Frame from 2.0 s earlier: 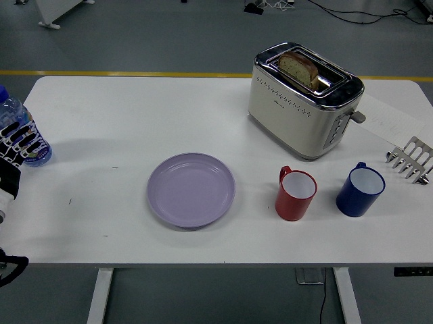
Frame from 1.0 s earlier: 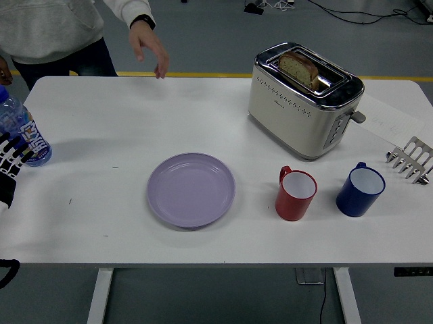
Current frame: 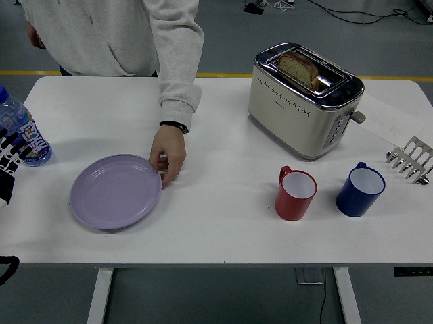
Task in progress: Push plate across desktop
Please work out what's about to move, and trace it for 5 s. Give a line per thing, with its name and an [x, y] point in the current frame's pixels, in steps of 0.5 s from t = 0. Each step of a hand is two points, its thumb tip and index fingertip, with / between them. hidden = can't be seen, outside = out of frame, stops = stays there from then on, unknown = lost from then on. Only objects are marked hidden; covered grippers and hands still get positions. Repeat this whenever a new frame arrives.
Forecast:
purple plate: [116, 192] [106, 194] [106, 194] [106, 194] [106, 194] [106, 194] [106, 194] [108, 193] [114, 192] [125, 190] [139, 191]
black and white robot hand: [0, 149]/[5, 130] [0, 148]/[5, 130] [0, 149]/[7, 133] [1, 150]/[24, 148] [12, 157]/[32, 154] [24, 157]/[43, 152] [39, 158]/[57, 153] [52, 158]/[69, 153] [61, 155]/[79, 151] [73, 154]/[91, 150] [89, 152]/[106, 148]
human hand with wristband on the right: [155, 172]/[162, 187] [150, 165]/[154, 178] [158, 113]/[161, 115] outside outside outside outside outside outside outside outside

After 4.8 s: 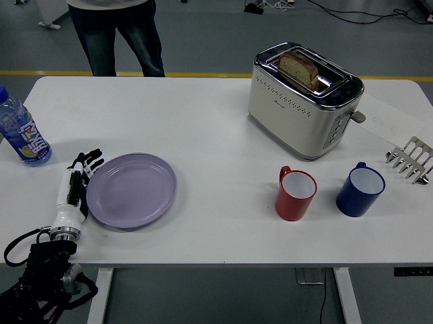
purple plate: [132, 190] [150, 192] [156, 193] [166, 197] [179, 202] [189, 209] [192, 211] stops
black and white robot hand: [82, 154]/[99, 150] [100, 149]/[118, 146] [107, 149]/[125, 146] [119, 150]/[137, 148] [135, 154]/[154, 152] [149, 159]/[167, 158] [148, 156]/[166, 156] [121, 147]/[140, 146] [49, 137]/[63, 132] outside outside

